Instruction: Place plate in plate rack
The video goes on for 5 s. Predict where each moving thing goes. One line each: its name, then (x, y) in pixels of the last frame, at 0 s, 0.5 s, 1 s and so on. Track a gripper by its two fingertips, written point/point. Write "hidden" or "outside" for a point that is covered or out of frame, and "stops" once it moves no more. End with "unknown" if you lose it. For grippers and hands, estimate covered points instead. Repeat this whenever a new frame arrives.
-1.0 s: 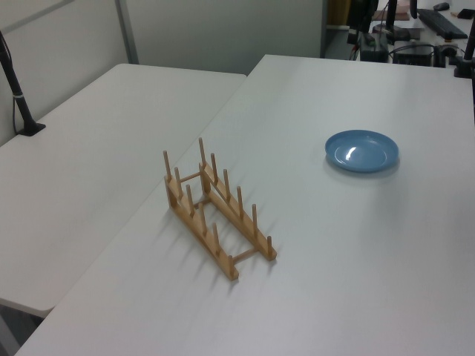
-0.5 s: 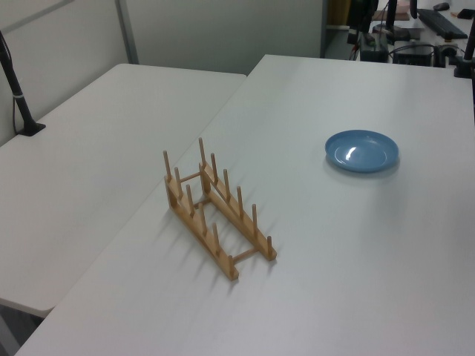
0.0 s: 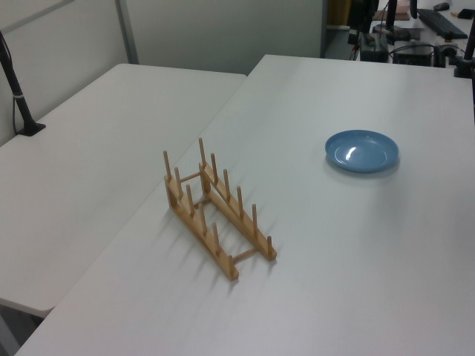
blue plate: (361, 151) (361, 151) (361, 151) (361, 151) (360, 152) (345, 154) (326, 143) (301, 90) (268, 77) (237, 86) (207, 110)
gripper: (364, 33)/(352, 44) (366, 30)/(360, 44) (370, 55)/(369, 70) (364, 99)/(362, 114) (353, 119)/(350, 134) (342, 135)/(340, 139) (334, 119)/(334, 120) (315, 61)/(314, 62) (286, 44)/(285, 45) (256, 45)/(255, 47) (223, 66)/(222, 68)

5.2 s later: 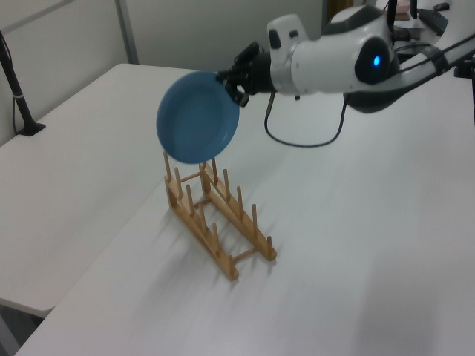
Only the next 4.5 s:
blue plate: (197, 117) (196, 140) (198, 155) (201, 165) stops
gripper: (220, 75)/(219, 77) (214, 103)/(213, 105) (214, 114)/(213, 117) (221, 98)/(212, 127) (231, 57)/(210, 87) (279, 37)/(251, 53) (374, 25)/(353, 37) (378, 21)/(368, 30) (370, 26)/(363, 35) (362, 34)/(353, 44)

